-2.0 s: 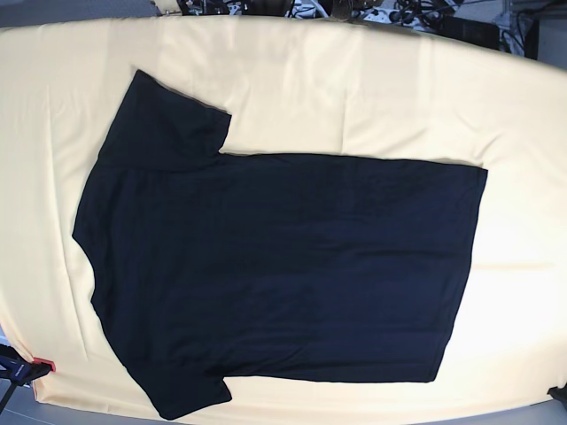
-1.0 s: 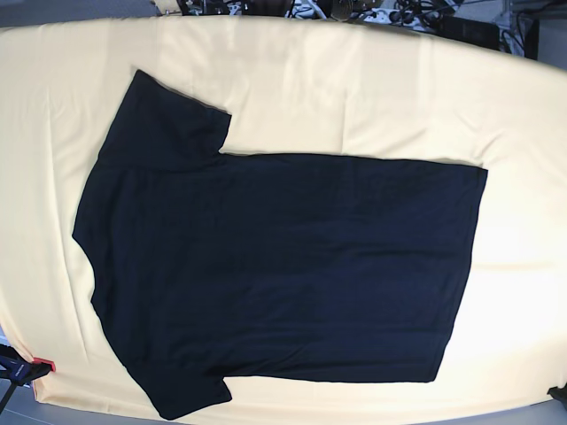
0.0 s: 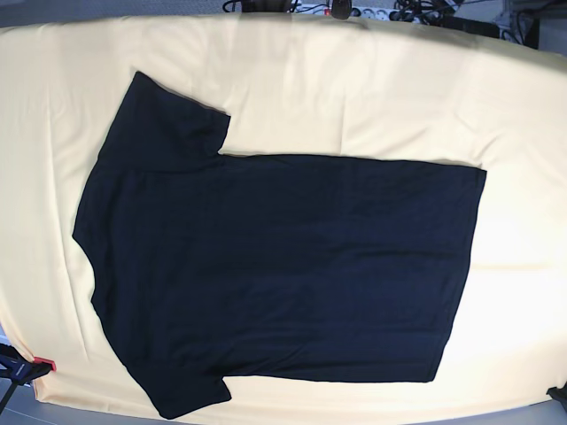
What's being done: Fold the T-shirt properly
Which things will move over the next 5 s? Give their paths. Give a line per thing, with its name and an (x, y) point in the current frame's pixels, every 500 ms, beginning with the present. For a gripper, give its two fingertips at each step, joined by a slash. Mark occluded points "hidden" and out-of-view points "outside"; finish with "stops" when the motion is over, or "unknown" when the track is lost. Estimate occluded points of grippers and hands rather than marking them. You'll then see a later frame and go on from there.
dark navy T-shirt: (264, 257) (264, 257) (264, 257) (264, 257) (263, 258) (263, 261) (256, 238) (247, 193) (248, 184) (251, 205) (252, 214)
robot's left gripper: outside outside (423, 99)/(423, 99) (452, 155)/(444, 124) (430, 190)/(429, 163) (423, 186)/(423, 184) (422, 171)/(422, 169) (439, 111)/(440, 109) (442, 72)/(443, 70) (425, 169)/(425, 167) (405, 179)/(405, 177)
robot's right gripper: outside outside (127, 76)/(125, 77) (200, 92)/(199, 93) (191, 93)/(190, 95) (187, 89)/(166, 113) (132, 112)/(130, 115) (111, 27)/(109, 30) (104, 32)/(102, 35) (130, 158)/(128, 161) (133, 189)/(131, 191)

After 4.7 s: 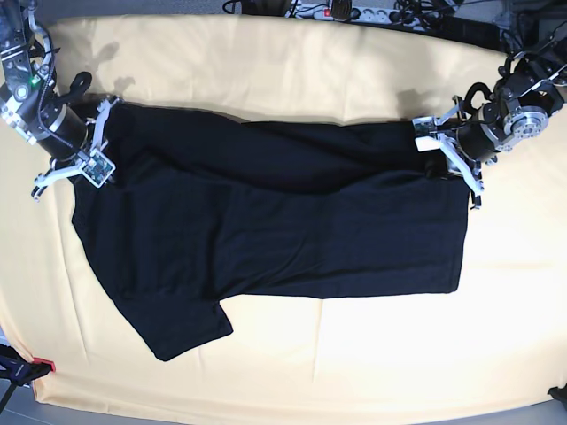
dark navy T-shirt: (252, 213) (252, 214) (251, 215) (250, 217) (249, 221) (248, 223) (247, 225) (244, 223) (239, 216) (228, 188) (224, 176)
robot's left gripper: (419, 174)/(419, 172) (414, 214)/(410, 182) (419, 124)/(426, 91) (427, 153)/(430, 123) (432, 191)/(430, 162) (436, 208)/(434, 203) (436, 206)/(436, 205) (436, 204)/(436, 204) (449, 157)/(449, 156) (453, 71)/(453, 70) (452, 112)/(457, 90)
robot's right gripper: (121, 180)/(118, 183) (134, 183)/(106, 213) (139, 106)/(118, 142) (131, 104)/(108, 139) (118, 116)/(95, 149) (107, 131)/(105, 133) (99, 142)/(98, 145) (94, 154)/(92, 157) (78, 120)/(76, 122) (62, 71)/(61, 73) (70, 63)/(53, 88)

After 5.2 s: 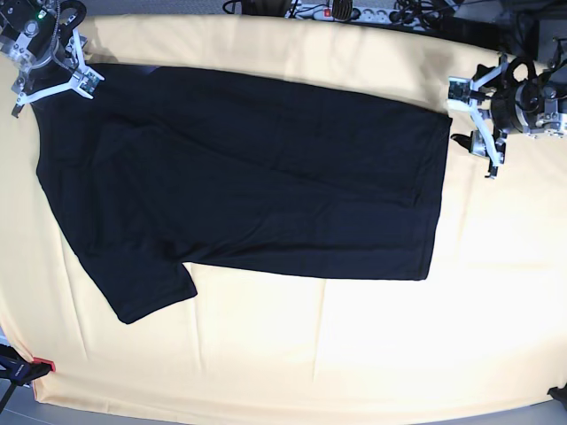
dark navy T-shirt: (224, 176) (224, 176) (224, 177) (223, 179) (222, 182) (220, 184) (218, 184) (227, 175) (227, 153) (227, 143) (227, 143)
robot's left gripper: (445, 131)/(451, 97) (421, 125)/(428, 92) (411, 120)/(413, 113) (419, 123)/(419, 121) (418, 136)/(418, 134) (419, 165)/(419, 162) (418, 187)/(418, 185) (427, 116)/(427, 114) (428, 78)/(429, 75) (430, 81)/(439, 48) (448, 190)/(438, 159)
robot's right gripper: (71, 65)/(53, 91) (72, 65)/(54, 92) (74, 69)/(55, 94) (74, 69)/(55, 94) (74, 68)/(55, 94) (74, 69)/(55, 94) (74, 69)/(55, 94) (61, 74)/(60, 76) (62, 39)/(61, 41) (77, 46)/(56, 77) (41, 136)/(14, 160)

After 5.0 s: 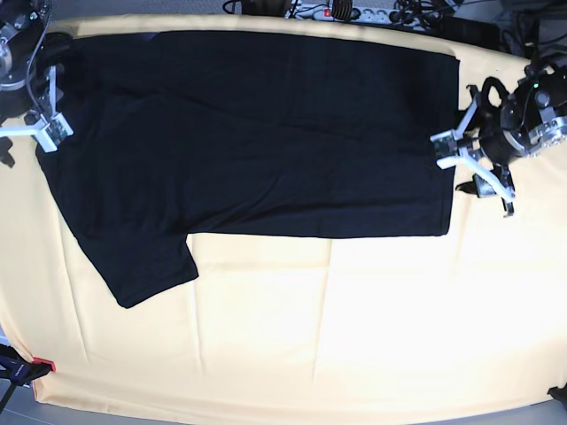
dark navy T-shirt: (227, 143) (227, 143) (232, 148) (237, 153) (239, 158) (241, 158) (249, 185) (246, 170) (239, 155) (229, 146) (229, 146)
robot's left gripper: (448, 190)/(438, 159) (481, 255)/(460, 249) (420, 227)/(404, 225) (407, 249)/(407, 249) (411, 259)/(411, 259) (411, 259)/(410, 258) (414, 291)/(413, 291) (411, 245)/(411, 245) (440, 215)/(440, 214) (423, 157)/(419, 149) (431, 164)/(418, 140)
robot's right gripper: (41, 136)/(14, 160) (26, 169)/outside (29, 178)/outside (64, 212)/(31, 225) (98, 240)/(74, 243) (109, 240)/(107, 240) (101, 275)/(99, 276) (99, 243)/(96, 245) (76, 222)/(74, 224) (78, 213)/(65, 222) (106, 230)/(73, 242)

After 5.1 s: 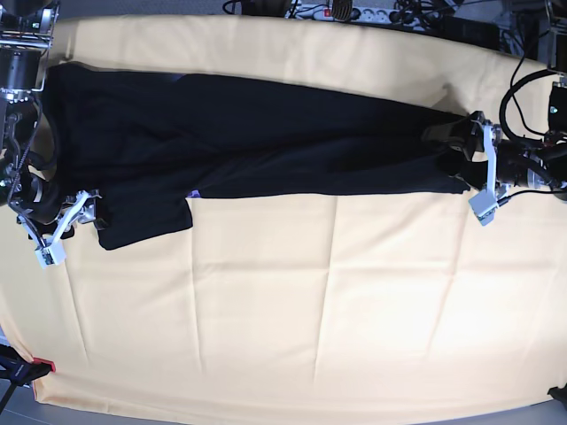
dark navy T-shirt: (229, 146) (229, 146) (229, 149) (239, 140) (241, 140) (241, 139) (241, 139) (241, 139) (252, 140) (296, 146) (291, 144)
robot's left gripper: (431, 164)/(418, 140) (431, 164)/(418, 140) (429, 169)/(416, 145) (429, 169)/(416, 145) (434, 168)/(420, 144) (457, 183)/(442, 160) (514, 200)/(492, 193) (465, 159)/(445, 156) (424, 157)/(422, 156) (502, 184)/(500, 183) (445, 178)/(444, 177)
robot's right gripper: (110, 230)/(78, 238) (130, 238)/(116, 239) (130, 257)/(128, 258) (146, 160)/(145, 163) (132, 107)/(131, 109) (127, 127)/(116, 149) (112, 145)/(111, 146) (111, 140)/(110, 141) (124, 149)/(113, 155) (133, 176)/(120, 186) (147, 171)/(133, 180)

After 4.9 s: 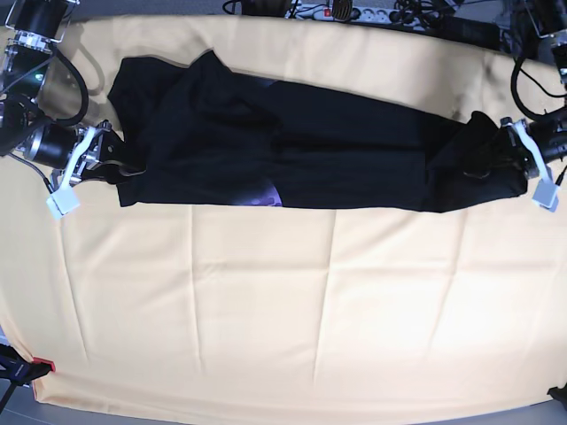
dark navy T-shirt: (299, 144) (261, 142) (257, 142) (256, 143) (252, 141) (207, 144) (252, 152) (290, 155) (292, 156) (295, 154) (299, 151)
robot's left gripper: (462, 176)/(460, 175) (370, 171)/(369, 169) (365, 180)/(353, 161) (394, 184)/(379, 166) (397, 184)/(382, 166) (398, 185)/(382, 166) (397, 183)/(382, 165) (397, 183)/(382, 165) (413, 183)/(398, 164) stops
robot's right gripper: (144, 171)/(131, 181) (153, 171)/(140, 180) (138, 176)/(123, 188) (135, 149)/(115, 154) (161, 142)/(159, 142) (101, 167)/(98, 169) (219, 175)/(216, 178) (325, 162)/(322, 165) (389, 161)/(360, 213) (234, 228)/(233, 229) (343, 146)/(342, 147)

